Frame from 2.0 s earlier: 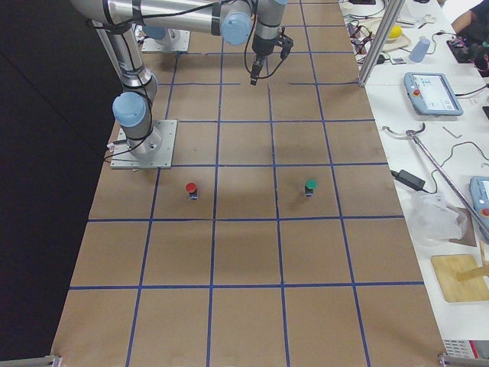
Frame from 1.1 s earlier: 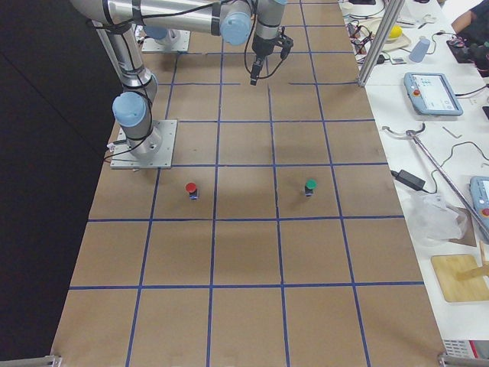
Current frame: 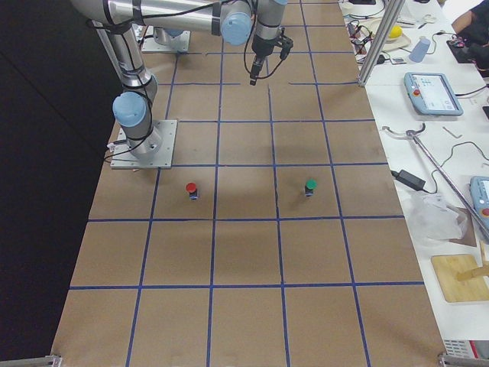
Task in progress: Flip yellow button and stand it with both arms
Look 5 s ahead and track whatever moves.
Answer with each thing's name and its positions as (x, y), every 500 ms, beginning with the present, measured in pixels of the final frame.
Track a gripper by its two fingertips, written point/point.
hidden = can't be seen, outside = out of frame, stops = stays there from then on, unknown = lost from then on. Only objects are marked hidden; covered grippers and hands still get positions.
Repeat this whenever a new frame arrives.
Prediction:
robot's left gripper: outside/(252, 6) (257, 3)/(251, 10) (254, 8)/(248, 15) (253, 11)/(250, 14) (257, 7)/(255, 10) (259, 13)/(258, 11) (261, 12)/(262, 7) (257, 2)/outside outside stops
robot's right gripper: (258, 72)/(252, 85) (258, 72)/(252, 85) (257, 72)/(252, 85) (258, 72)/(253, 86) (263, 72)/(258, 86) (268, 61)/(263, 76) (257, 48)/(251, 64) (260, 32)/(249, 50) (266, 15)/(248, 31) outside/(248, 9) (268, 1)/(245, 10)

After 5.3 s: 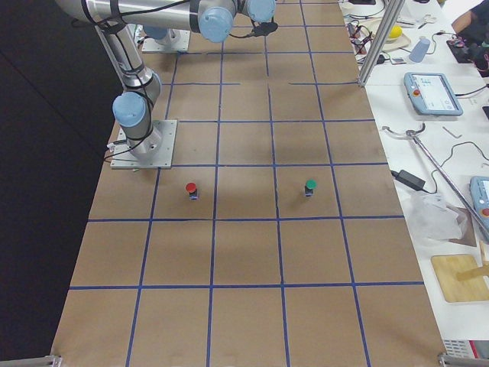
yellow push button: hidden hidden hidden hidden hidden hidden (240, 44) (244, 91) (257, 129) (263, 164) (260, 181)
robot's left gripper: outside outside outside outside outside (263, 1)/outside (267, 9)/(272, 2) (262, 4)/(268, 6) outside outside outside
robot's right gripper: outside/(245, 6) outside/(244, 1) outside outside outside (256, 16)/(247, 20) (250, 43)/(244, 51) (249, 87)/(249, 96) (260, 122)/(266, 129) (266, 159)/(274, 165) (259, 178)/(269, 181)

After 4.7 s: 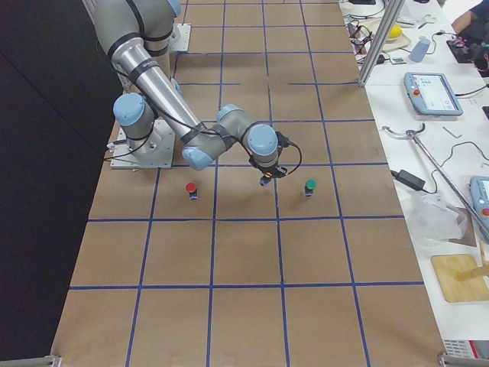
yellow push button: (265, 179) (256, 183) (249, 186) (244, 183) stops
robot's right gripper: (265, 171)/(274, 176) (254, 180)/(264, 182) (248, 180)/(258, 183) (244, 177)/(253, 180) (244, 177)/(253, 180) (241, 177)/(254, 181) (233, 171)/(254, 179) (236, 155)/(256, 168) (247, 116)/(260, 135) (253, 85)/(256, 104) (251, 55)/(248, 71)

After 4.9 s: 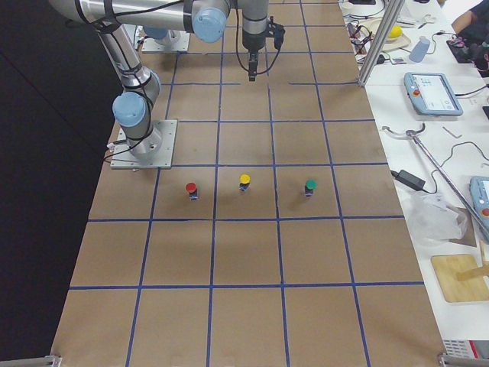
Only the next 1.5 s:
robot's right gripper: (253, 64)/(252, 80) (244, 43)/(241, 58) (240, 44)/(236, 59) (242, 48)/(238, 63)

